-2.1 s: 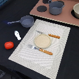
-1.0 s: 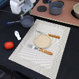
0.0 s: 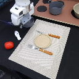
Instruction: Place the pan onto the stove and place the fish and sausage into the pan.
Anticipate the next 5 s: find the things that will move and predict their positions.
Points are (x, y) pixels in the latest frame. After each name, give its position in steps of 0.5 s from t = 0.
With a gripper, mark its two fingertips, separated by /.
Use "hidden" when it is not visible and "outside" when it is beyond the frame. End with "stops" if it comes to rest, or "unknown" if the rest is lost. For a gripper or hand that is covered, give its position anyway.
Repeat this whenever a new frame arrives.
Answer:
gray long-handled pan: (26, 22) (26, 22) (26, 22) (26, 22) (28, 18) (31, 12) (33, 7) (36, 3) (39, 2) (40, 4) (41, 6)
gripper: (22, 26)/(28, 21) (21, 29)/(27, 24) (21, 29)/(27, 24) (22, 28)/(26, 25) (24, 26)/(25, 26) (26, 22)/(26, 21) (31, 10)/(31, 10) (35, 6)/(35, 6) (39, 6)/(39, 6) (40, 8)/(40, 8) (41, 10)/(42, 10)

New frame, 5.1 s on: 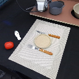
gripper: (42, 10)/(42, 10) (43, 8)/(43, 7) (42, 6)/(43, 2) (39, 9)/(40, 4) (33, 16)/(35, 10) (25, 24)/(27, 16) (17, 30)/(20, 22) (14, 31)/(23, 24) (13, 32)/(24, 28) (15, 36)/(24, 31) (14, 38)/(23, 33)

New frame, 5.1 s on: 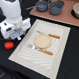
white and blue toy fish: (18, 35) (18, 35) (19, 34) (23, 25) (29, 11) (35, 4) (39, 0) (40, 1) (41, 2) (41, 6) (42, 6)
gripper: (14, 38)/(23, 34) (16, 37)/(22, 34) (18, 36)/(20, 35) (20, 28)/(23, 27) (28, 12)/(30, 11) (36, 4)/(37, 3) outside outside (43, 1)/outside (43, 2)/outside (40, 2)/outside

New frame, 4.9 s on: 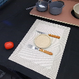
gripper: (40, 2)/outside (36, 4)/outside (31, 9)/(35, 4) (23, 17)/(28, 10) (13, 26)/(18, 18) (8, 36)/(11, 27) (6, 44)/(9, 35) (7, 47)/(10, 37) (7, 49)/(10, 40) (6, 50)/(9, 42) (6, 49)/(8, 43)

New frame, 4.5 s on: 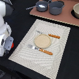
red toy sausage: (9, 45) (9, 45) (9, 44) (13, 38) (22, 24) (29, 13) hidden hidden hidden (42, 0) hidden
gripper: (6, 50)/(9, 42) (6, 49)/(8, 43) (6, 48)/(8, 42) (8, 45)/(10, 40) (18, 31)/(19, 26) (29, 13)/(28, 9) (37, 5)/(35, 2) outside outside (43, 0)/outside outside

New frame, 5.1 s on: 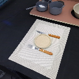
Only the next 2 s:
red toy sausage: hidden (42, 0) (43, 2) (43, 4) (44, 6)
gripper: outside (43, 1)/outside (44, 2)/outside (44, 2)/outside outside

